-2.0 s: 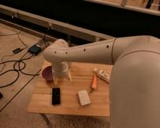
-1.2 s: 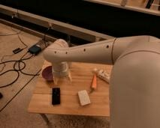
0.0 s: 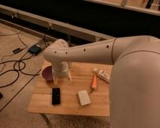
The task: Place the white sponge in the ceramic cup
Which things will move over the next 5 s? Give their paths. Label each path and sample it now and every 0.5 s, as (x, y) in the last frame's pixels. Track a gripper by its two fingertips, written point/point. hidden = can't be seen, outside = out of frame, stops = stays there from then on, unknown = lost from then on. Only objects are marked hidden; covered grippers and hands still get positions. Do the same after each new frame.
white sponge: (84, 98) (84, 98) (84, 98) (84, 98) (84, 98) (84, 98) (84, 98) (84, 98) (84, 97) (83, 97) (82, 95)
robot's right gripper: (56, 84)/(71, 82) (56, 84)/(71, 82) (59, 87)/(74, 84) (66, 92)/(81, 88) (74, 97)/(89, 94) (77, 99)/(91, 97) (77, 101)/(90, 98) (76, 100)/(89, 97) (76, 97)/(89, 94) (78, 97)/(85, 95) (81, 94)/(82, 94)

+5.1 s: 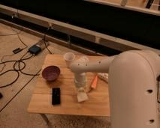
white sponge: (82, 95) (78, 85) (75, 76) (73, 68) (73, 63) (73, 61) (72, 59) (72, 59) (70, 58) (69, 56) (69, 55)
robot's right gripper: (80, 92)/(81, 92) (77, 82)/(78, 82) (73, 73)/(74, 73) (71, 66)/(72, 65) (72, 60)/(73, 60) (71, 57)/(72, 56) (71, 57)/(72, 56) (71, 56)/(72, 56) (67, 55)/(68, 55) (66, 53)/(67, 53) (66, 52)/(67, 52)

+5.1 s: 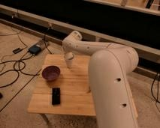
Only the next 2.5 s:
robot's right gripper: (66, 52)/(67, 52) (66, 51)/(67, 51) (64, 53)/(70, 50) (62, 54)/(72, 50) stops

